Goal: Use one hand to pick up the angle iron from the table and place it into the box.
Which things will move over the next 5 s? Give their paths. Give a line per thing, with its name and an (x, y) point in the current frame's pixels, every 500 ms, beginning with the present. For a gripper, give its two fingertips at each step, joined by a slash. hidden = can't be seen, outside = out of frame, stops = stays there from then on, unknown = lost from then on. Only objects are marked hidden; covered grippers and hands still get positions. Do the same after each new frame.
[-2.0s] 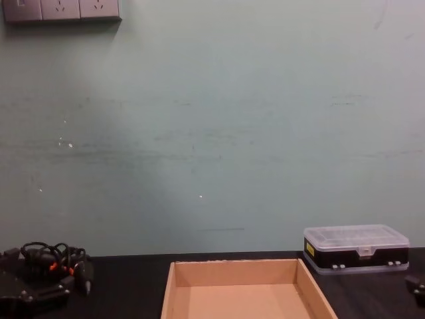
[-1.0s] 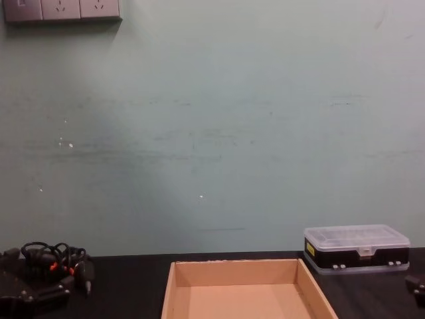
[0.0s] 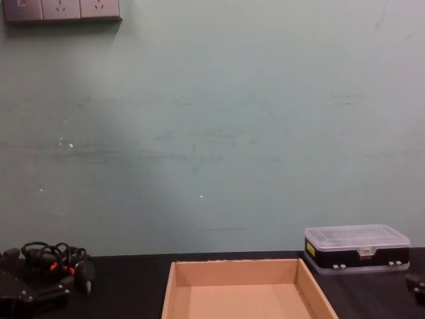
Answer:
silver angle bracket: hidden hidden hidden hidden hidden hidden hidden hidden hidden (372, 318) (313, 256)
robot's right gripper: (412, 283)/outside (405, 282)/outside outside outside outside outside outside outside outside outside/(365, 305) (288, 245)/(309, 232)

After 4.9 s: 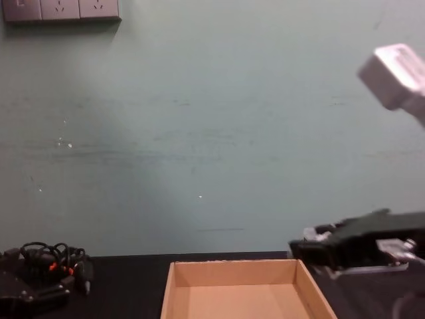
silver angle bracket: (317, 253) (296, 266) (288, 275) (280, 284) (275, 292) (274, 297) (274, 302) stops
robot's right gripper: (297, 249)/(318, 235) (270, 260)/(290, 249) (255, 270)/(274, 260) (253, 282)/(271, 271) (252, 291)/(271, 281) (251, 291)/(273, 280) (243, 296)/(282, 275) (242, 286)/(282, 262) (272, 312)/(309, 274) outside outside

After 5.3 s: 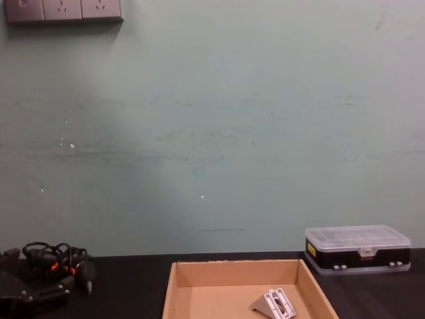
silver angle bracket: hidden hidden hidden hidden hidden (290, 304) (258, 272) (243, 278) (244, 295) (246, 303) (247, 309)
robot's right gripper: outside outside outside outside outside outside (232, 272)/(249, 259) (221, 281)/(238, 271) (223, 300)/(240, 290) (223, 307)/(240, 297) (216, 311)/(246, 292)

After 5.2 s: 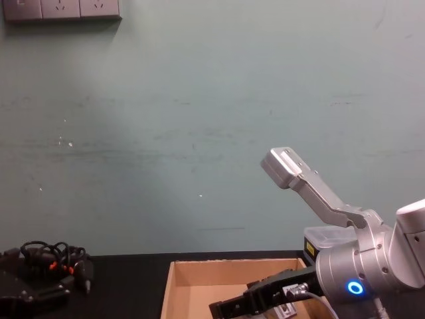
robot's right gripper: (214, 312)/(249, 291) (213, 308)/(249, 286) (219, 293)/(255, 266) outside outside outside outside outside outside outside (215, 264)/(219, 261)

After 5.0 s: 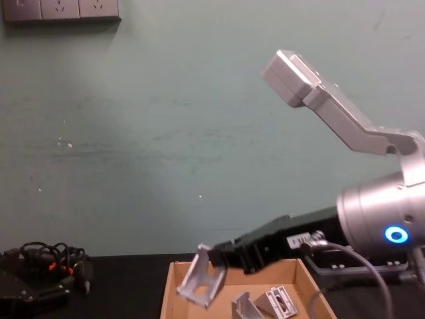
silver angle bracket: (203, 277) (206, 280) (208, 283) (207, 290) (211, 299) stops
robot's right gripper: (214, 257)/(218, 254) (216, 245)/(220, 243) (214, 265)/(217, 263) (212, 275)/(215, 272) (208, 277)/(216, 271) (198, 285)/(224, 266) (198, 287)/(235, 260) (231, 259)/(271, 232) (302, 265)/(351, 238) (330, 284)/(382, 258) (329, 282)/(381, 256)

